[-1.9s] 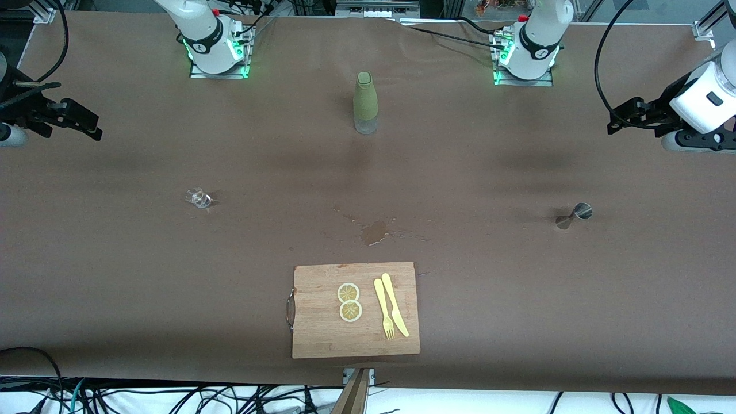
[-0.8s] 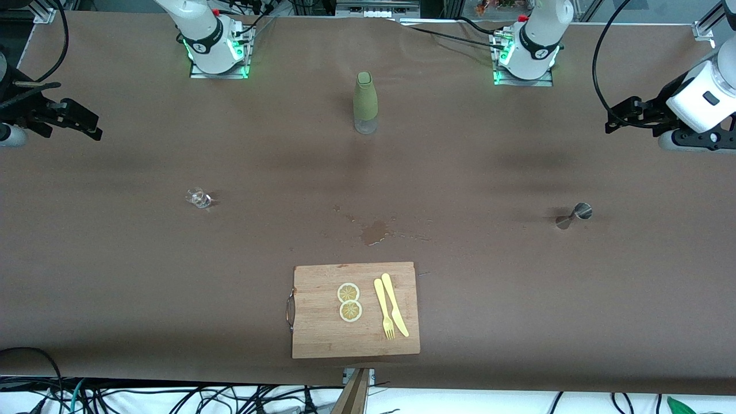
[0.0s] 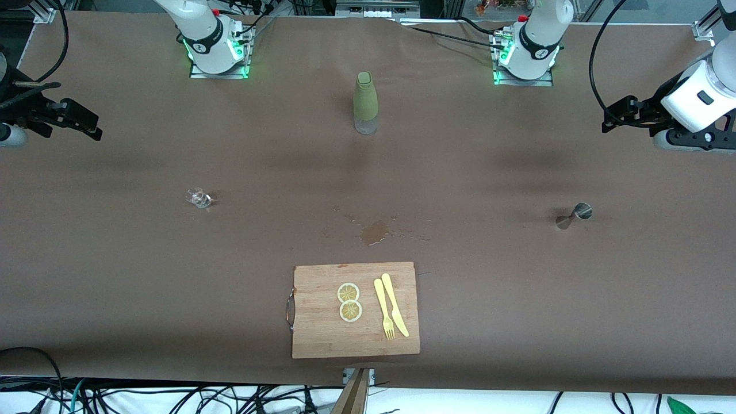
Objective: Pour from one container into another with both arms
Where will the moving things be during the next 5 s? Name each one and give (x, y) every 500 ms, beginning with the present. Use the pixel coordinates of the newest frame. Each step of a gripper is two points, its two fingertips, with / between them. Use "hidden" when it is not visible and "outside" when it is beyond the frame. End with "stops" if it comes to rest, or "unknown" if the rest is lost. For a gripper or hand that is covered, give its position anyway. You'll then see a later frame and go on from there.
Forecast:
robot's left gripper: (605, 128)/(648, 131) (608, 129)/(652, 132) (636, 131)/(677, 139) (650, 141)/(683, 157) (652, 153)/(673, 178) (639, 169)/(650, 199) (614, 180)/(620, 212) (604, 181)/(608, 213) (593, 187)/(597, 218) (587, 194)/(592, 225) (581, 200)/(588, 231)
robot's right gripper: (50, 133)/(97, 136) (50, 134)/(97, 136) (51, 134)/(98, 136) (59, 137)/(106, 135) (68, 150)/(112, 136) (71, 164)/(104, 137) (85, 178)/(104, 147) (106, 192)/(115, 159) (127, 207)/(132, 175) (150, 214)/(151, 183) (170, 218)/(171, 188)

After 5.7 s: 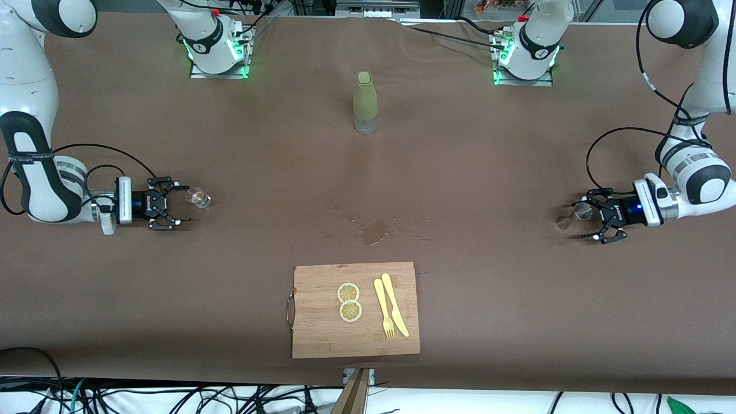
small clear glass: (199, 199) (199, 199) (200, 199) (201, 200) (203, 203) (206, 207) (219, 216) (241, 221) hidden hidden hidden
metal jigger: (575, 215) (575, 215) (575, 215) (570, 215) (560, 216) (546, 216) (520, 217) (490, 220) (462, 218) (433, 216) (407, 214)
robot's left gripper: (572, 207)/(581, 236) (561, 207)/(569, 236) (553, 212)/(557, 232) (552, 221)/(553, 224) (543, 219)/(544, 222) (528, 218)/(529, 221) (504, 218)/(504, 221) (473, 222)/(473, 225) (439, 219)/(439, 222) (415, 214)/(415, 216) (394, 215)/(394, 218)
robot's right gripper: (190, 217)/(189, 188) (200, 218)/(198, 189) (203, 216)/(201, 191) (205, 214)/(203, 192) (207, 211)/(206, 195) (212, 214)/(210, 198) (223, 224)/(220, 207) (248, 228)/(245, 210) (285, 226)/(285, 208) (318, 221)/(321, 203) (342, 212)/(348, 195)

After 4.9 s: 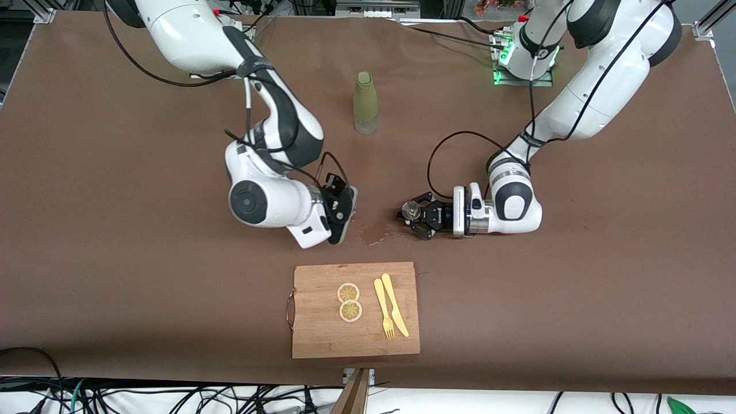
small clear glass: hidden hidden hidden hidden hidden hidden hidden (338, 229) (304, 224) (256, 217) (219, 212)
metal jigger: (409, 214) (395, 215) (387, 213) (385, 213) hidden hidden hidden (385, 219) (424, 224) (478, 233) (527, 235)
robot's left gripper: (396, 215)/(396, 217) (383, 217)/(383, 220) (375, 215)/(376, 217) (373, 215)/(373, 218) (370, 214)/(370, 217) (369, 214)/(369, 217) (369, 214)/(369, 217) (371, 219)/(372, 221) (396, 240)/(396, 243) (451, 250)/(452, 253) (516, 233)/(517, 236)
robot's right gripper: (339, 213)/(344, 196) (353, 210)/(359, 194) (356, 209)/(361, 192) (358, 206)/(363, 190) (361, 204)/(366, 187) (361, 204)/(366, 187) (360, 210)/(366, 193) (346, 226)/(352, 209) (300, 239)/(302, 221) (247, 230)/(243, 212) (223, 216)/(218, 200)

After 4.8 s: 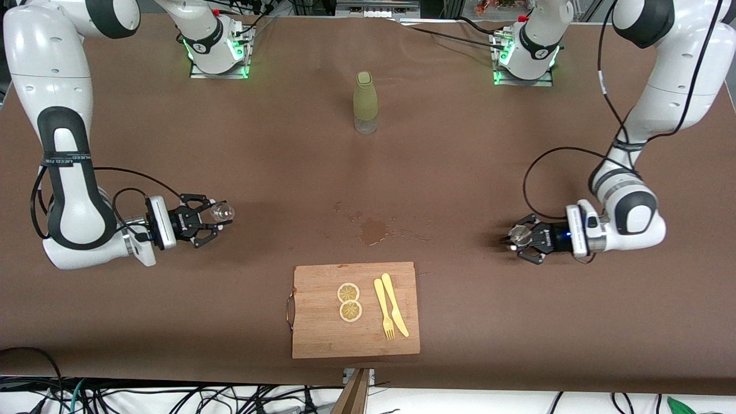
small clear glass: (223, 213) (210, 211) (197, 208) stops
metal jigger: (515, 238) (552, 230) (589, 222) (586, 222) (581, 222) (577, 222) stops
robot's left gripper: (499, 241)/(499, 244) (553, 226)/(554, 229) (572, 224)/(572, 227) (565, 226)/(566, 229) (561, 226)/(562, 228) (557, 226)/(558, 229) (556, 226)/(557, 229) (555, 224)/(557, 231) (554, 223)/(557, 232) (557, 213)/(565, 241) (569, 209)/(576, 238)
robot's right gripper: (231, 220)/(226, 203) (210, 215)/(205, 201) (205, 216)/(200, 201) (199, 221)/(192, 196) (178, 219)/(171, 191) (152, 215)/(144, 185) (137, 216)/(130, 183) (128, 210)/(129, 175) (145, 198)/(157, 162) (155, 190)/(180, 160) (146, 186)/(182, 165)

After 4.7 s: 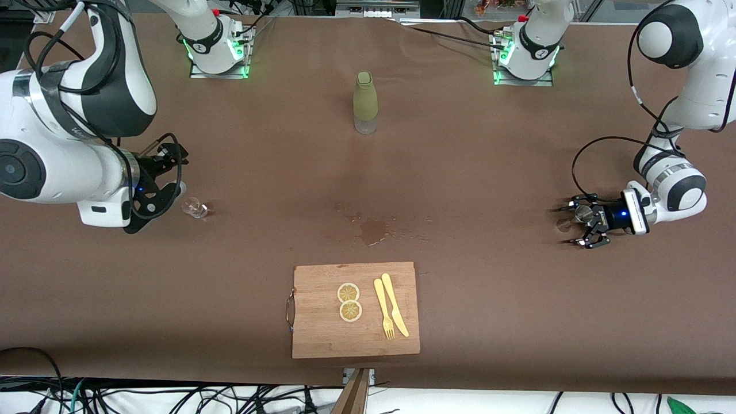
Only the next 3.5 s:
robot's left gripper: (559, 212)/(567, 241) (575, 207)/(583, 237) (603, 197)/(610, 229) (649, 182)/(659, 215) (662, 176)/(680, 207) (630, 177)/(659, 195) (634, 165)/(681, 167) (639, 149)/(688, 152)
robot's right gripper: (153, 188)/(182, 161) (144, 185)/(182, 168) (148, 185)/(189, 177) (129, 183)/(172, 178) (86, 166)/(129, 166) (35, 129)/(80, 133) (36, 122)/(82, 126) (41, 128)/(88, 130)

